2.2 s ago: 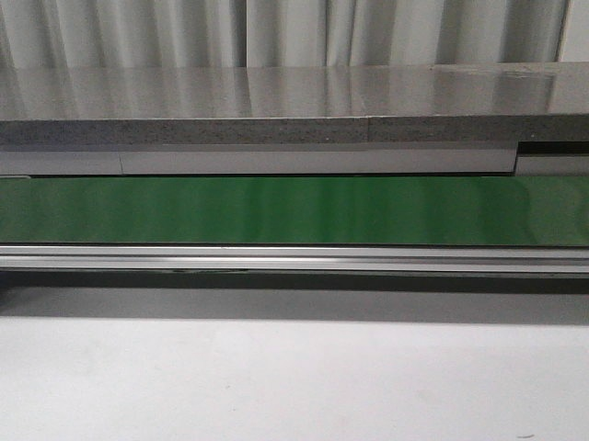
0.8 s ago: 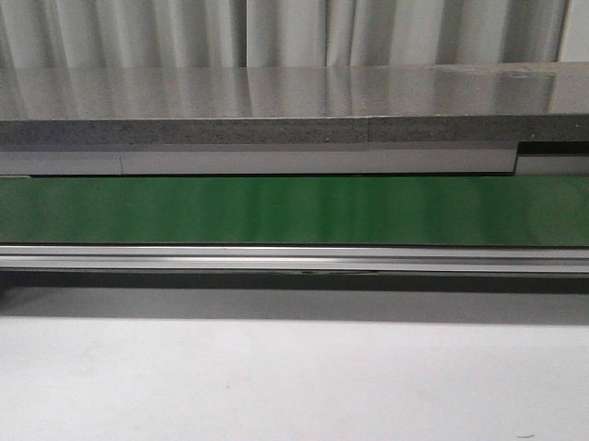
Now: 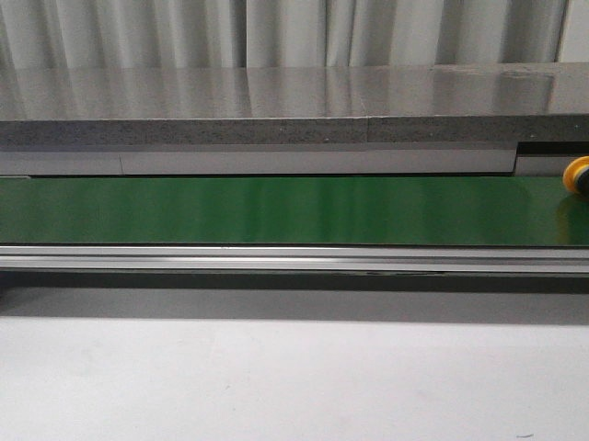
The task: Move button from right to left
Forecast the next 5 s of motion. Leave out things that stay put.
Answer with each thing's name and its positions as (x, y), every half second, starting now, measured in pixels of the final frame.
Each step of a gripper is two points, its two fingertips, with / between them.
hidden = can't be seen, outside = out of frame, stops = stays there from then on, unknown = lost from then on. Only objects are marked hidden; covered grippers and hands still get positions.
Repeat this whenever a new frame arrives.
black push button with yellow cap: (580, 177) (559, 186) (528, 191) (487, 191) (447, 191) (405, 191) (362, 191) (323, 191) (284, 191) (247, 192) (208, 192)
black robot gripper: outside outside outside outside outside outside outside outside outside (8, 83)/(54, 77) (46, 132)/(115, 126)

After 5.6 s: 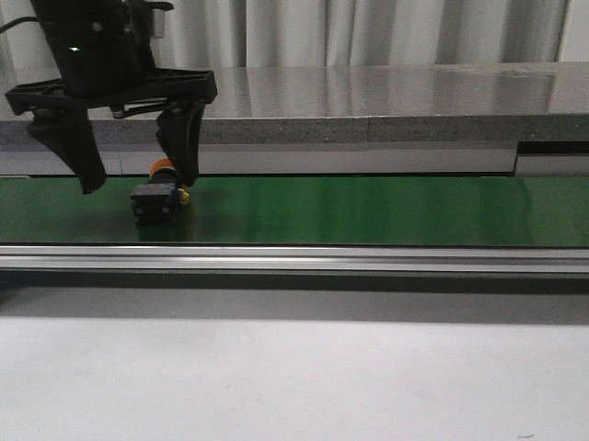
black push button with yellow cap: (160, 193) (123, 171) (86, 149) hidden hidden hidden hidden hidden hidden hidden hidden
black robot gripper: (91, 191)/(189, 185) (72, 176)/(150, 171) (54, 160)/(111, 156) outside outside outside outside outside outside outside outside

